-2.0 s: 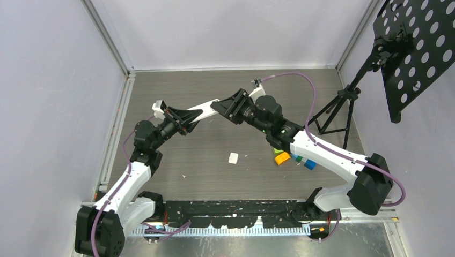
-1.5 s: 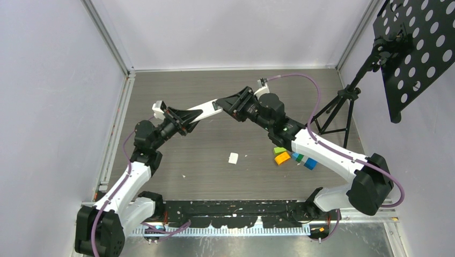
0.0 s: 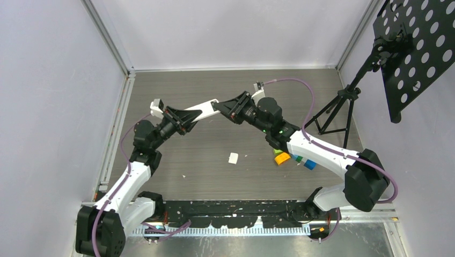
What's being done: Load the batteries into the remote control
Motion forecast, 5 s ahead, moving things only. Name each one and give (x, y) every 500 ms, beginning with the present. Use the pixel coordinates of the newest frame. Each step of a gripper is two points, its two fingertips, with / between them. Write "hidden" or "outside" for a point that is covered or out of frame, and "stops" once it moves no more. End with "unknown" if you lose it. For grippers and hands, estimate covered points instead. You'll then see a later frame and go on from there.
white remote control: (202, 111) (209, 118) (211, 121) (210, 124) (211, 129) (210, 133) (202, 149) (202, 152) (204, 153) (205, 155) (205, 157)
robot's left gripper: (202, 113)/(202, 111) (210, 120)/(210, 119) (211, 122)/(211, 122) (209, 125)/(210, 125) (210, 130)/(210, 130) (209, 132)/(210, 131) (201, 150)/(203, 149) (201, 152)/(203, 151) (202, 153)/(204, 152) (204, 155)/(205, 154) (197, 161)/(207, 153)
robot's right gripper: (215, 105)/(217, 108) (220, 117)/(225, 120) (226, 124)/(227, 124) (225, 126)/(231, 125) (218, 128)/(220, 128) (218, 125)/(221, 128) (229, 147)/(241, 143) (235, 164)/(242, 152) (232, 162)/(236, 152) stops

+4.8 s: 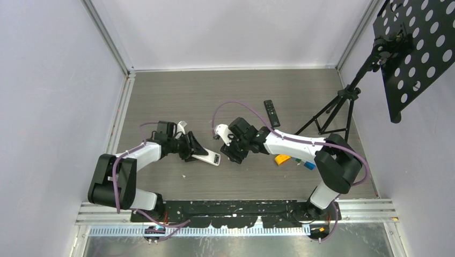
robot's left gripper: (203, 157)/(207, 153) (189, 159)/(202, 151) (183, 159)/(195, 152) (183, 159)/(194, 153) (186, 158)/(193, 154) (188, 159)/(194, 155) (189, 159)/(193, 157) (190, 158)/(194, 156) (190, 153)/(194, 151) stops
robot's right gripper: (232, 159)/(236, 150) (229, 163)/(233, 154) (216, 162)/(219, 153) stops

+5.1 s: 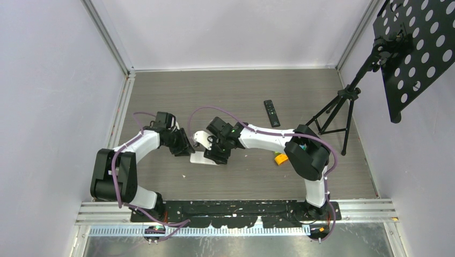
robot's left gripper: (190, 154)/(194, 151) (190, 153)/(194, 151) (190, 153)/(194, 151) (189, 154)/(194, 151) (186, 153)/(196, 147) (184, 163)/(197, 156) (188, 162)/(198, 156) stops
robot's right gripper: (218, 162)/(219, 152) (217, 162)/(219, 152) (216, 161)/(218, 151) (215, 162)/(217, 149) (214, 148)/(224, 138) (219, 143)/(231, 144) (219, 146)/(226, 148) (218, 150)/(223, 151) (216, 150)/(224, 152) (217, 152)/(224, 154) (216, 156)/(220, 157)

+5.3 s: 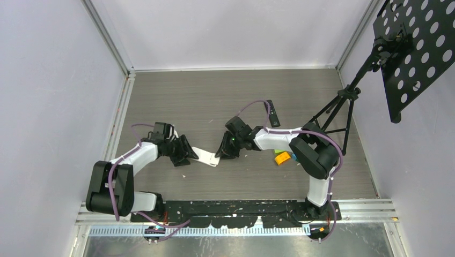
robot's left gripper: (190, 162)/(198, 157) (190, 162)/(199, 156) (181, 160)/(196, 151) (187, 155)/(198, 149) (191, 162)/(197, 158) (187, 161)/(198, 153) (183, 156)/(198, 148) (190, 156)/(197, 152) (191, 158)/(198, 154) (190, 159)/(198, 154) (186, 159)/(198, 152)

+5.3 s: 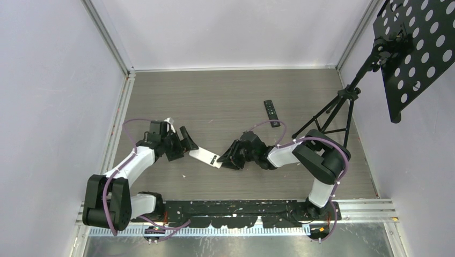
robot's left gripper: (184, 155)/(198, 147) (185, 155)/(198, 148) (189, 155)/(198, 150) (190, 156)/(198, 151) (190, 156)/(198, 151) (190, 155)/(198, 150) (182, 151)/(197, 143) (187, 141)/(200, 134) (193, 147)/(200, 142) (188, 157)/(197, 151) (188, 159)/(197, 153)
robot's right gripper: (218, 160)/(222, 164) (218, 160)/(221, 163) (216, 160)/(219, 163) (215, 162)/(218, 164) (214, 163)/(217, 164) (213, 162)/(215, 164) (209, 161)/(214, 165) (207, 156)/(216, 164) (216, 158)/(228, 163) (220, 160)/(227, 163) (220, 159)/(225, 161)

